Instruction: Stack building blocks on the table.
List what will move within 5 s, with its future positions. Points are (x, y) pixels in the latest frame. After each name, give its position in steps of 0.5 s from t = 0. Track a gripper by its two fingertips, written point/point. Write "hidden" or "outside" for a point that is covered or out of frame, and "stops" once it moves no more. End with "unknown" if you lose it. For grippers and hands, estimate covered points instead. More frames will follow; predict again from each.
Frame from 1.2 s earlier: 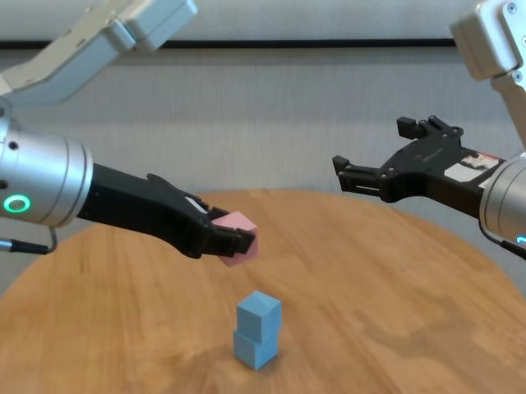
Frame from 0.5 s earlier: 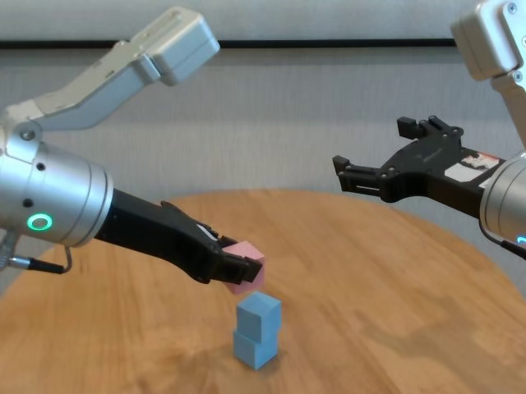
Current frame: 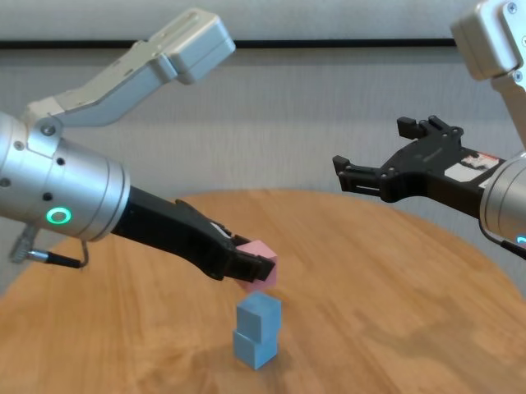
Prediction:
pink cube: (256, 266) (263, 277) (262, 283) (263, 286) (264, 291) (260, 291) stops
robot's left gripper: (254, 246)/(271, 262) (258, 253)/(275, 269) (259, 259)/(276, 275) (260, 263)/(277, 279) (259, 266)/(276, 281) (256, 266)/(272, 282) (254, 265)/(275, 284) (250, 257)/(283, 288) (243, 224)/(287, 257) (191, 122)/(246, 139) (118, 67)/(182, 77)

